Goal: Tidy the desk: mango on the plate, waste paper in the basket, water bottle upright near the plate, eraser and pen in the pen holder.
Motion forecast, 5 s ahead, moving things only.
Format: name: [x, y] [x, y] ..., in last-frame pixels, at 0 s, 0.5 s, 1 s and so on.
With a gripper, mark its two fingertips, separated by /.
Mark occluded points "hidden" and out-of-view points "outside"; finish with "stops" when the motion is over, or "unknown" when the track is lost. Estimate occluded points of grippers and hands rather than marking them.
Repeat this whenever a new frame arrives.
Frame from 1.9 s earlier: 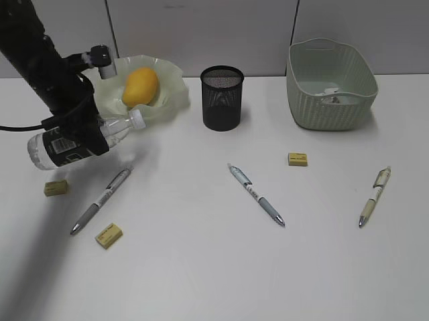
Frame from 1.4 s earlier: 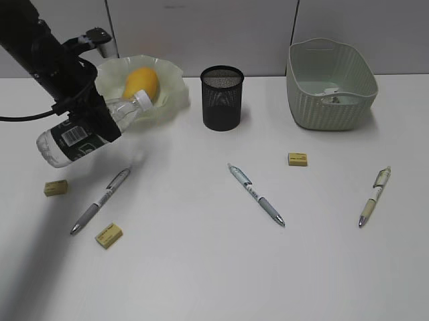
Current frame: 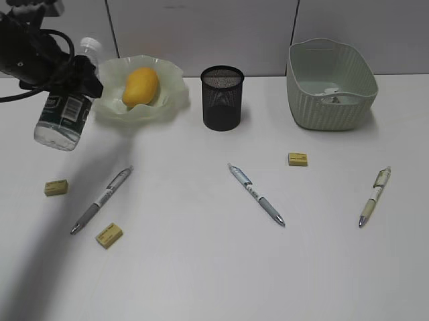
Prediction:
clear water bottle with green label: [70, 98] [74, 101] [78, 104] [82, 107] [86, 110] [90, 113] [92, 115] [92, 116] [88, 119] [84, 122] [84, 122]
robot's left gripper: [69, 87]/[97, 89] [44, 96]/[75, 98] [54, 75]/[85, 77] [75, 92]/[103, 96] [86, 99]/[113, 105] [87, 100]/[113, 105] [88, 101]/[114, 107] [87, 101]/[115, 107] [82, 106]/[112, 112] [75, 98]/[108, 105] [51, 85]/[88, 93]

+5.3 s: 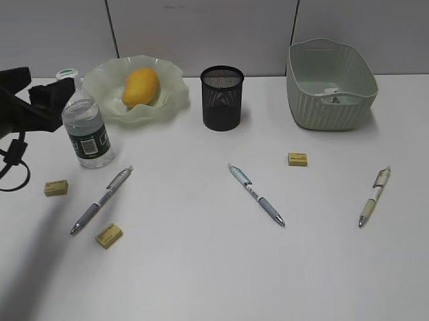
robot's left gripper: [30, 73]/[69, 83] outside/[25, 112] outside outside outside stops

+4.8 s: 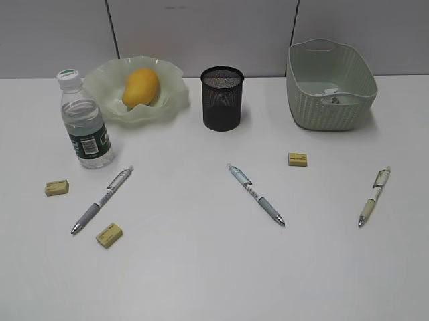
beige pen: [375, 196] [375, 196] [375, 196] [375, 196] [375, 196] [375, 196] [375, 196] [375, 196] [375, 198] [375, 190] [341, 171]
robot's right gripper: outside outside outside outside [389, 142]/[417, 151] [379, 156]/[402, 164] [371, 185]/[393, 193] [367, 199]/[389, 207] [373, 201]/[380, 204] [372, 193]/[380, 195] [355, 190]/[362, 190]

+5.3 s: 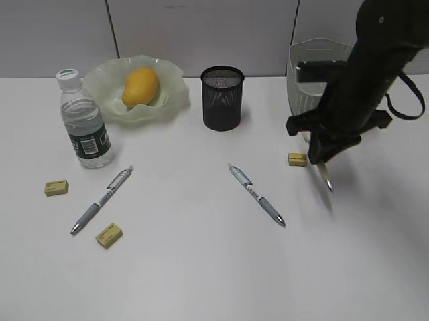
beige pen: [317, 158] [289, 80] [264, 22] [252, 26] [239, 30] [226, 35] [227, 47] [222, 70] [217, 92] stops
robot's right gripper: [314, 158]/[320, 157] [285, 84]/[291, 83] [262, 27]/[268, 26] [238, 24]/[244, 22] [231, 23]/[237, 21] [226, 43]/[232, 41] [224, 56]/[231, 55] [223, 66]/[235, 64] [233, 61]/[248, 59] [266, 69]/[278, 67] [296, 61]/[310, 59]

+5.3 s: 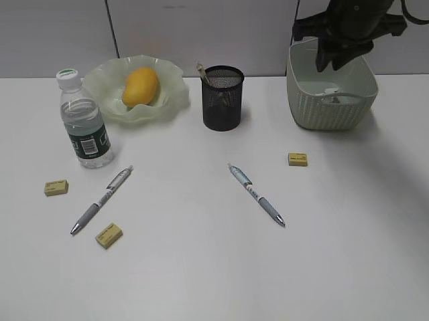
robot's right gripper: [319, 66]/[334, 65] [352, 86]/[367, 85] [390, 103]/[407, 102] outside outside outside stops

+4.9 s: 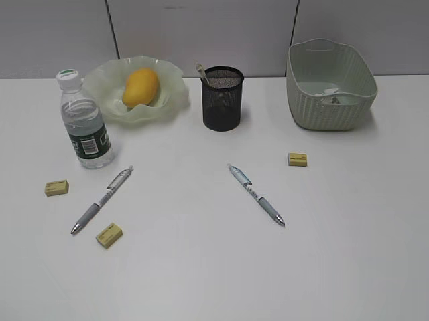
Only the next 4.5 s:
robot's left gripper: outside outside outside outside outside outside outside outside outside/[20, 190] [61, 184]/[83, 195]

